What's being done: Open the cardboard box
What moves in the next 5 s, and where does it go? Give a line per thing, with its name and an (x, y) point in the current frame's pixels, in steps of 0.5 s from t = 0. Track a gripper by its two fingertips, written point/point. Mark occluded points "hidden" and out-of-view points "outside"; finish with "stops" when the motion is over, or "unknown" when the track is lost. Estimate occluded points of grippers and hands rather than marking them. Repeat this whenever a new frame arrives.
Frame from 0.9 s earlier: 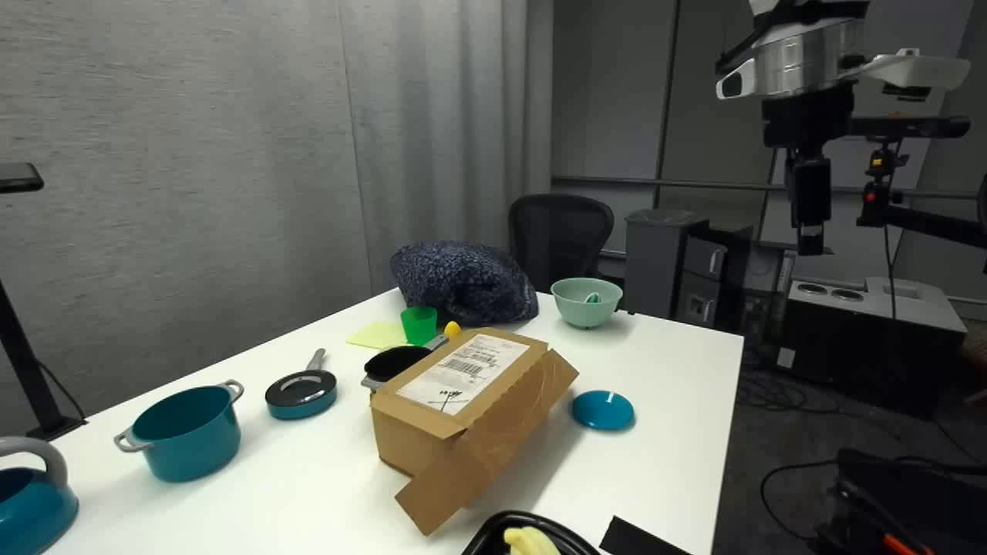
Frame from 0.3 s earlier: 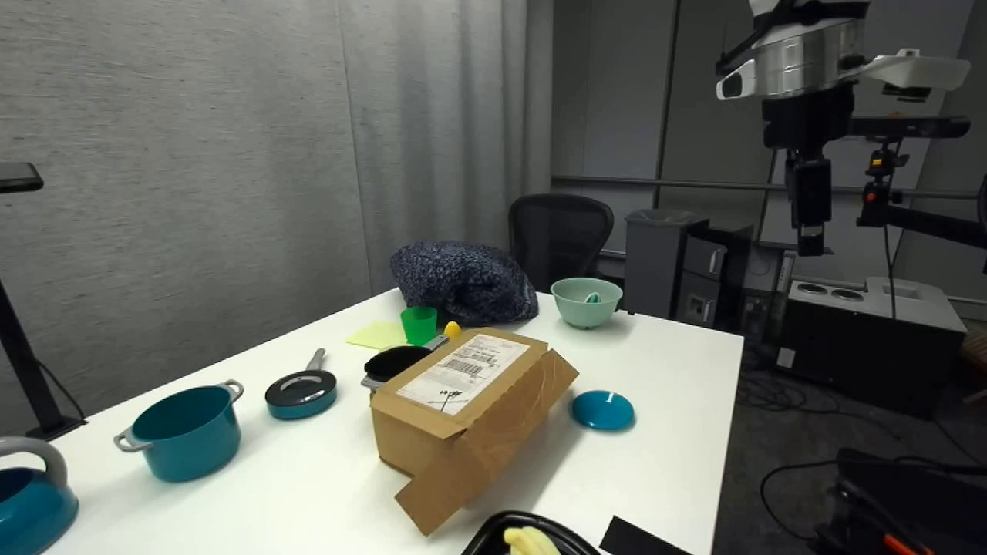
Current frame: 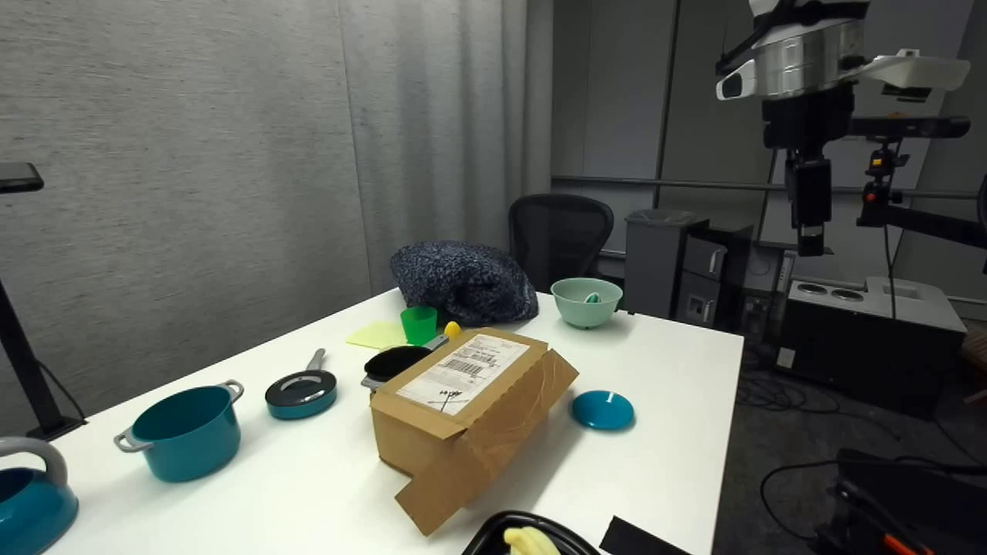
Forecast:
brown cardboard box: (469, 421) (469, 421) (469, 421) (469, 421) (469, 421) (468, 420) (461, 411) (461, 407) stops
gripper: (803, 225)/(811, 251) (790, 237)/(788, 264) (701, 297)/(674, 326) (690, 297)/(662, 325) (681, 358)/(645, 388) (614, 435)/(565, 451) (569, 412)/(523, 418) (550, 411)/(533, 413) (527, 381)/(526, 381) (521, 371)/(520, 371) (528, 367)/(527, 367)

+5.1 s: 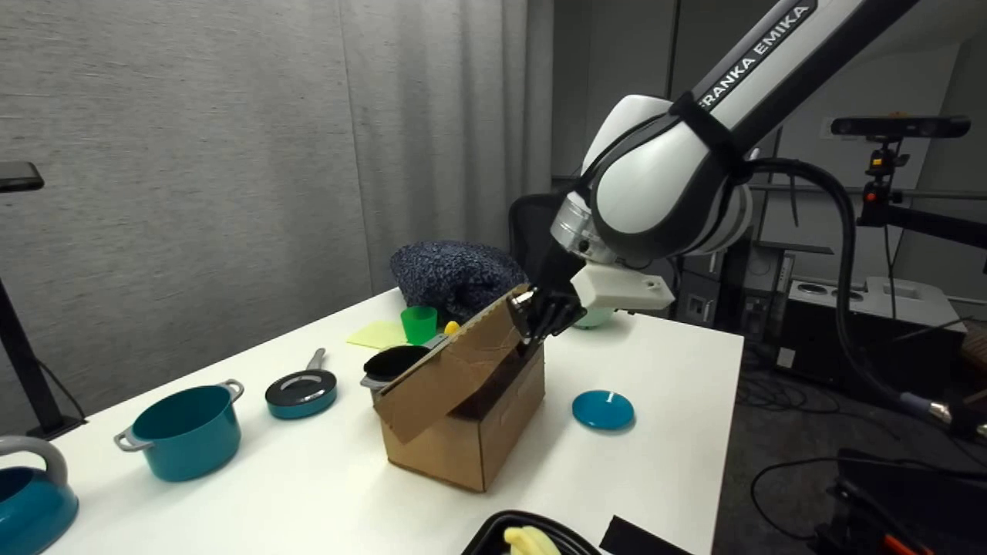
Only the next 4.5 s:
brown cardboard box: (466, 399) (469, 384) (459, 379) (449, 375) (447, 375) (446, 375) (438, 371) (430, 367) (418, 379) (419, 377)
gripper: (523, 354)/(522, 354) (517, 340)/(516, 340) (473, 312)/(473, 312) (446, 273)/(446, 273) (439, 299)/(438, 299) (427, 326)/(427, 326) (419, 319)/(419, 319) (394, 302)/(394, 302) (396, 341)/(396, 341) (380, 319)/(379, 319)

